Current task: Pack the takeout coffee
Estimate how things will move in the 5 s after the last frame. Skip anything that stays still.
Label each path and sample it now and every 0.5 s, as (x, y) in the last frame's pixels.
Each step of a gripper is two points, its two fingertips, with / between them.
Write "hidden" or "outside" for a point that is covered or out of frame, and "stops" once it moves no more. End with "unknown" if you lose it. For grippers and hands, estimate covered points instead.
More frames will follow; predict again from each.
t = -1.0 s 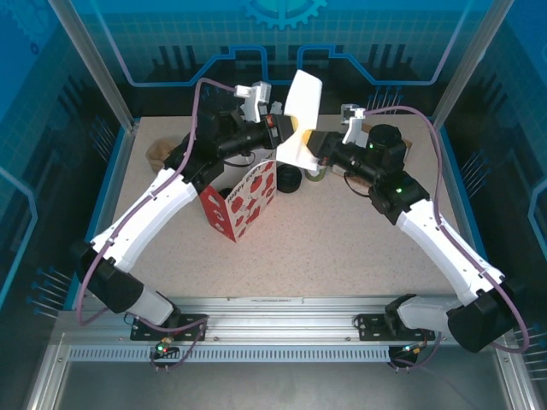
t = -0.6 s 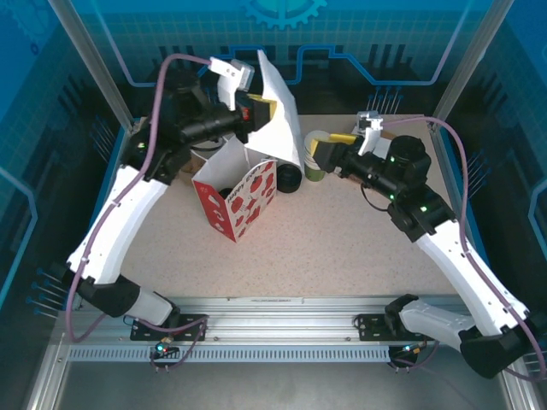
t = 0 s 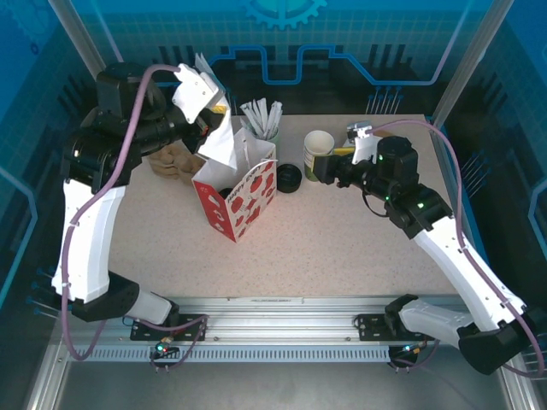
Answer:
white paper napkin: (215, 122) (232, 136) (232, 145) (229, 150) (233, 156) (236, 162) (239, 168) (237, 178) (234, 183) stops
robot's left gripper: (224, 108)/(224, 109) (224, 130)/(224, 130) (218, 135)/(218, 135) (214, 137)/(214, 137) (235, 156)/(235, 156) (236, 156)/(241, 160) (240, 170)/(240, 171) (234, 159)/(244, 165) (199, 145)/(226, 155) (142, 186)/(174, 177) (153, 201)/(182, 191)
robot's right gripper: (315, 157)/(334, 152) (310, 161)/(329, 156) (310, 160)/(330, 155) (311, 162)/(331, 157) (312, 164)/(332, 159) (314, 166)/(333, 161) (310, 168)/(329, 163) (309, 169)/(329, 165) (325, 169)/(350, 164) (363, 177)/(398, 179) (366, 197)/(398, 198)

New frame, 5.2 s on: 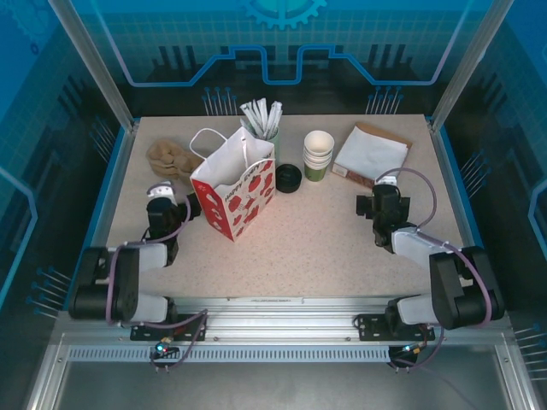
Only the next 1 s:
robot's left gripper: (164, 200)/(192, 193) (175, 192)/(202, 190) (181, 190)/(209, 191)
robot's right gripper: (367, 197)/(397, 199) (358, 188)/(387, 187) (354, 190)/(383, 187)

